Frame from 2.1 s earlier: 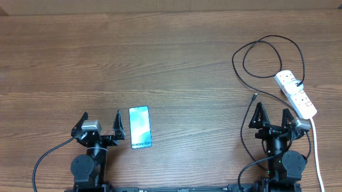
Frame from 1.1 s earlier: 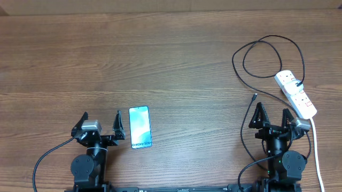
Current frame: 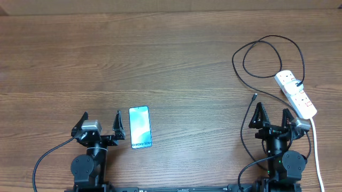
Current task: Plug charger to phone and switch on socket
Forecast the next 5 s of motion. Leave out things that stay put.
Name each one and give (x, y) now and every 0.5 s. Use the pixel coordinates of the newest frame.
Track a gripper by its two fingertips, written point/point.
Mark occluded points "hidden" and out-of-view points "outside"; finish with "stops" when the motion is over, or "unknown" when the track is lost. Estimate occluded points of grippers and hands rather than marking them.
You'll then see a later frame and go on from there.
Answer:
robot's left gripper: (88, 113)/(116, 112) (88, 113)/(117, 112) (88, 113)/(116, 112) (88, 113)/(116, 112) (92, 113)/(120, 113) (92, 115)/(121, 117) (99, 99)/(126, 100) (109, 98)/(138, 96) (122, 107)/(150, 103) (122, 119)/(148, 113) (125, 130)/(149, 125)

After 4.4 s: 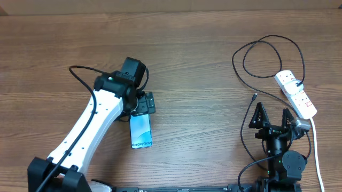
blue Galaxy phone: (141, 127) (141, 127) (141, 127) (141, 127) (141, 127) (142, 122) (152, 109) (166, 94) (168, 87) (172, 86) (174, 89)
robot's left gripper: (122, 116)/(149, 110) (124, 129)/(149, 124) (126, 130)/(150, 125) (128, 131)/(150, 127) (131, 130)/(148, 127) (133, 126)/(149, 124) (144, 113)/(159, 109) (160, 96)/(174, 90) (161, 90)/(172, 82) (169, 90)/(177, 79) (171, 95)/(178, 84)

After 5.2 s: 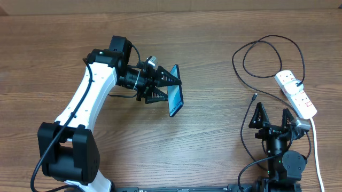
blue Galaxy phone: (175, 91) (175, 91) (175, 91) (164, 89) (155, 93) (152, 96) stops
robot's left gripper: (170, 96)/(178, 85) (170, 96)/(178, 85) (171, 96)/(178, 85) (160, 92)/(171, 84) (144, 97)/(158, 91) (142, 100)/(157, 95) stops
robot's right gripper: (260, 104)/(285, 109) (260, 104)/(285, 109) (260, 104)/(285, 109) (260, 104)/(285, 109) (260, 104)/(285, 109) (260, 104)/(285, 109) (236, 114)/(250, 110) (234, 114)/(248, 116) (248, 106)/(268, 118) (244, 99)/(263, 112) (248, 99)/(268, 113)

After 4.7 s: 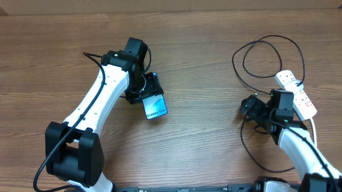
robot's left gripper: (144, 100)/(159, 94) (145, 99)/(160, 93) (146, 100)/(160, 94) (146, 99)/(161, 93) (146, 98)/(161, 92) (147, 98)/(161, 92) (147, 99)/(161, 93) (150, 100)/(164, 93) stops
robot's right gripper: (244, 102)/(263, 116) (250, 95)/(270, 109) (247, 100)/(268, 112) (251, 95)/(267, 105) (249, 94)/(262, 102) (248, 96)/(256, 100) (246, 99)/(246, 99) (226, 108)/(226, 108) (217, 111)/(218, 111) (209, 111)/(228, 114) (214, 111)/(237, 115)

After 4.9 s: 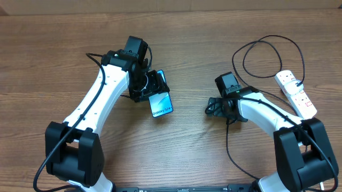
black charger cable plug: hidden hidden hidden hidden (206, 116) (194, 122) (185, 119) (173, 122) (172, 117) (170, 114) (169, 113)
robot's left gripper: (151, 97)/(165, 91) (151, 97)/(165, 91) (151, 97)/(165, 91) (151, 97)/(165, 91) (151, 96)/(165, 89) (148, 93)/(162, 86) (149, 93)/(162, 85) (150, 93)/(164, 86) stops
robot's right gripper: (213, 111)/(237, 115) (217, 114)/(240, 121) (221, 115)/(233, 118) (224, 117)/(224, 117) (205, 120)/(205, 120) (196, 128)/(196, 128) (189, 124)/(189, 124) (177, 128)/(177, 128) (174, 122)/(174, 122) (173, 120)/(173, 120) (172, 119)/(172, 119)

